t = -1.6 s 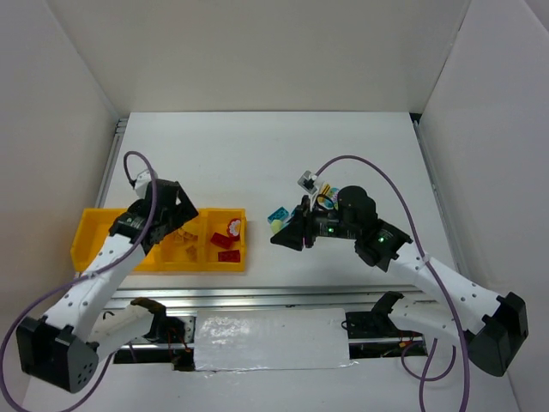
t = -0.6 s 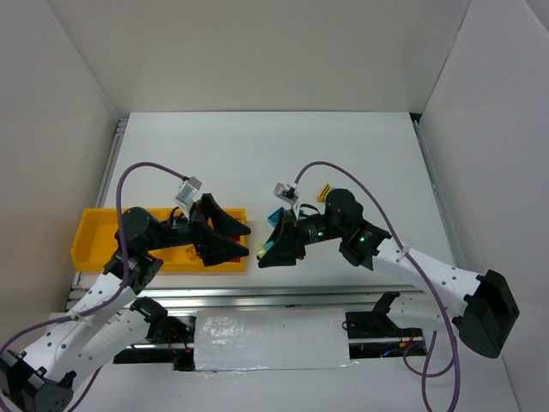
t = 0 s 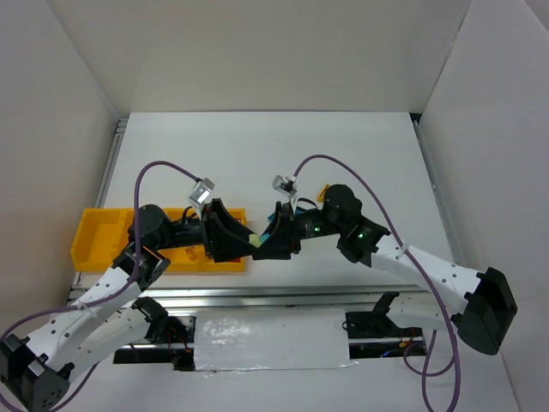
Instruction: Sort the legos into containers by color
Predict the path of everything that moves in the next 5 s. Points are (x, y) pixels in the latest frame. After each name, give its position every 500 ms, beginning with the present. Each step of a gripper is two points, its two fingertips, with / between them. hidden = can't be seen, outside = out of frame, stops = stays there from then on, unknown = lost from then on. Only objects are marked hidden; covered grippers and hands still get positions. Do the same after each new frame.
light green lego brick: (255, 241) (256, 244) (256, 247) (256, 254) (256, 255) (250, 240) (177, 227) (140, 234) (144, 242) (148, 245) hidden
small teal lego brick: (264, 239) (265, 242) (266, 245) (264, 250) (265, 253) (281, 237) (289, 234) (290, 238) (288, 238) (282, 232) (276, 231)
robot's left gripper: (257, 237)/(257, 250) (259, 238)/(260, 245) (259, 240)/(258, 248) (257, 244)/(256, 252) (256, 245)/(256, 253) (251, 238)/(253, 247) (152, 198)/(164, 190) (127, 236)/(135, 227) (124, 245)/(142, 221) (167, 210)/(190, 197) (240, 228)/(241, 246)
robot's right gripper: (252, 255)/(252, 248) (252, 257)/(251, 250) (253, 266)/(251, 246) (261, 256)/(261, 239) (262, 253)/(262, 245) (278, 233)/(281, 226) (286, 231)/(290, 225) (286, 236)/(289, 230) (285, 238)/(288, 232) (278, 229)/(281, 226) (274, 226)/(274, 221)

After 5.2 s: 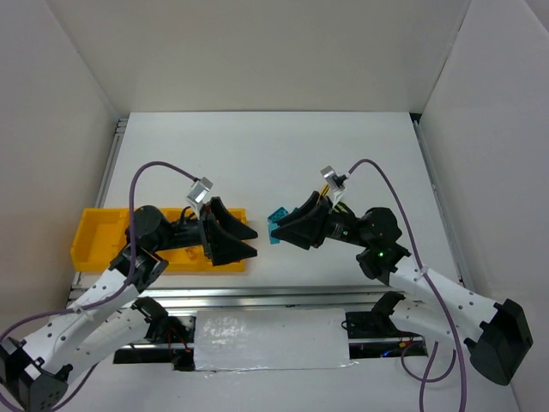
small teal lego brick: (274, 233) (268, 235) (267, 232) (266, 227) hidden hidden (103, 253) hidden hidden hidden hidden
robot's left gripper: (257, 235)/(256, 251) (268, 234)/(268, 248) (268, 236)/(269, 243) (262, 227)/(265, 233) (141, 194)/(151, 186) (91, 245)/(98, 234) (84, 257)/(100, 230) (131, 215)/(157, 198) (169, 213)/(198, 206) (172, 216)/(202, 211) (176, 218)/(205, 214)
robot's right gripper: (272, 230)/(271, 224) (266, 233)/(266, 227) (264, 232)/(264, 225) (263, 234)/(266, 218) (297, 208)/(311, 204) (296, 216)/(312, 212) (290, 221)/(306, 216) (281, 208)/(306, 212) (292, 203)/(317, 212) (294, 208)/(313, 216) (298, 213)/(305, 216)

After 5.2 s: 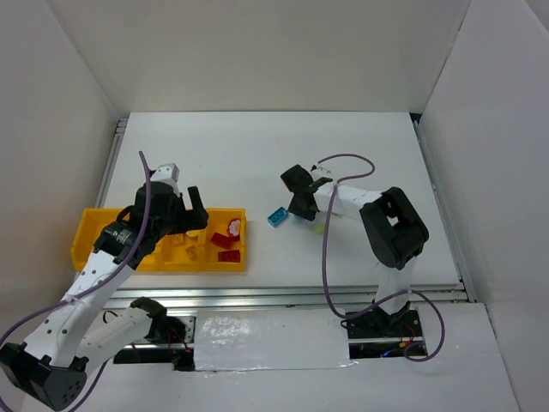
small teal lego brick: (297, 214) hidden (252, 249) (248, 248) hidden (154, 208) (131, 217) (98, 229) (101, 228) (106, 227) hidden
robot's left gripper: (177, 218)/(206, 214) (217, 227)/(238, 220) (240, 245)/(252, 237) (246, 246)/(253, 241) (248, 245)/(251, 242) (179, 204)/(185, 198) (105, 229)/(111, 222) (90, 231)/(95, 223) (83, 243)/(99, 216) (120, 212)/(145, 191) (149, 214)/(178, 202)
robot's right gripper: (296, 212)/(305, 216) (252, 243)/(259, 236) (249, 258)/(253, 248) (247, 253)/(251, 243) (243, 252)/(250, 239) (251, 255)/(268, 231) (260, 253)/(279, 230) (262, 256)/(280, 234) (260, 260)/(279, 238) (259, 228)/(288, 226) (270, 212)/(295, 221)

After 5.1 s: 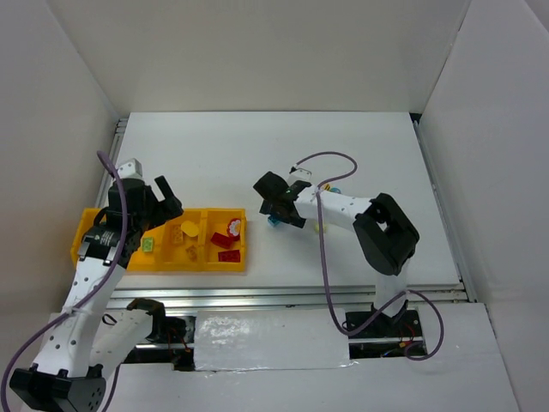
long teal lego brick: (277, 216) (268, 225) (257, 235) (244, 232) (246, 228) (246, 229) (232, 217) hidden hidden hidden (106, 231)
robot's left gripper: (149, 214)/(178, 202) (156, 213)/(185, 203) (206, 226)/(226, 218) (233, 234)/(246, 226) (238, 235)/(245, 231) (241, 237)/(245, 235) (230, 222)/(234, 222) (131, 213)/(139, 206) (81, 235)/(87, 228) (79, 240)/(90, 226) (80, 245)/(99, 218)
robot's right gripper: (271, 212)/(295, 221) (279, 218)/(287, 221) (255, 245)/(264, 241) (242, 247)/(248, 240) (243, 237)/(249, 230) (245, 243)/(251, 235) (243, 248)/(253, 231) (265, 247)/(278, 229) (280, 249)/(295, 231) stops

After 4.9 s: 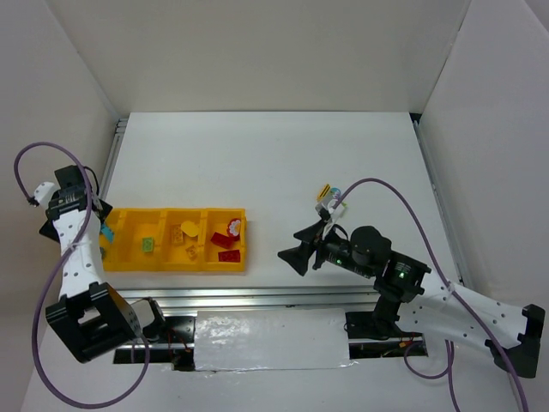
light green square lego brick: (340, 208) hidden hidden (340, 208) (340, 208) (340, 208) hidden (295, 202) (227, 239) (206, 231) (151, 219)
robot's left gripper: (78, 247)/(96, 220) (117, 216)/(143, 196) (214, 224)/(241, 227) (217, 237)/(243, 244) (219, 239)/(245, 245) (219, 239)/(245, 246) (195, 229)/(225, 231) (125, 222)/(158, 206) (73, 216)/(102, 189) (80, 237)/(100, 207) (86, 211)/(108, 183)
robot's right gripper: (278, 252)/(293, 235) (292, 229)/(320, 226) (323, 207)/(351, 216) (328, 204)/(349, 213) (333, 209)/(345, 214) (335, 210)/(344, 214) (342, 202)/(351, 206) (287, 212)/(297, 212) (229, 251)/(236, 245) (208, 243)/(215, 236) (150, 233)/(159, 230)

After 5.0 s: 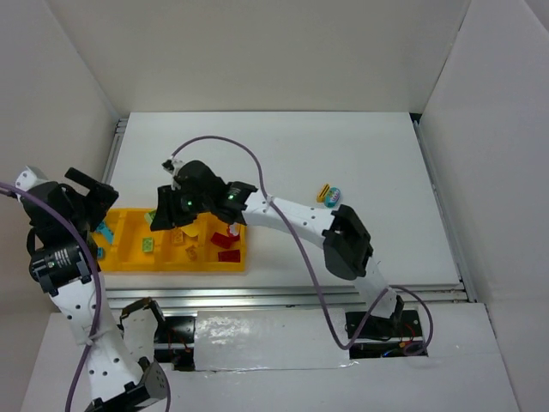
light green square lego brick: (152, 217) (139, 245) (138, 238) (136, 254) (136, 254) hidden (136, 254) stops
robot's left gripper: (86, 214)/(108, 186) (89, 192)/(116, 170) (96, 197)/(123, 175) (94, 196)/(122, 175) (145, 209)/(171, 196) (267, 208)/(294, 220) (315, 218)/(331, 231) (314, 225)/(328, 237) (308, 222)/(315, 227) (147, 188)/(155, 182) (125, 224)/(130, 217)
robot's right gripper: (152, 230)/(161, 227) (139, 254)/(148, 253) (129, 242)/(147, 240) (154, 234)/(175, 229) (283, 200)/(311, 204) (371, 195)/(395, 211) (385, 208)/(410, 223) (374, 214)/(400, 226) (374, 216)/(400, 227) (359, 217)/(386, 225) (342, 216)/(368, 222)

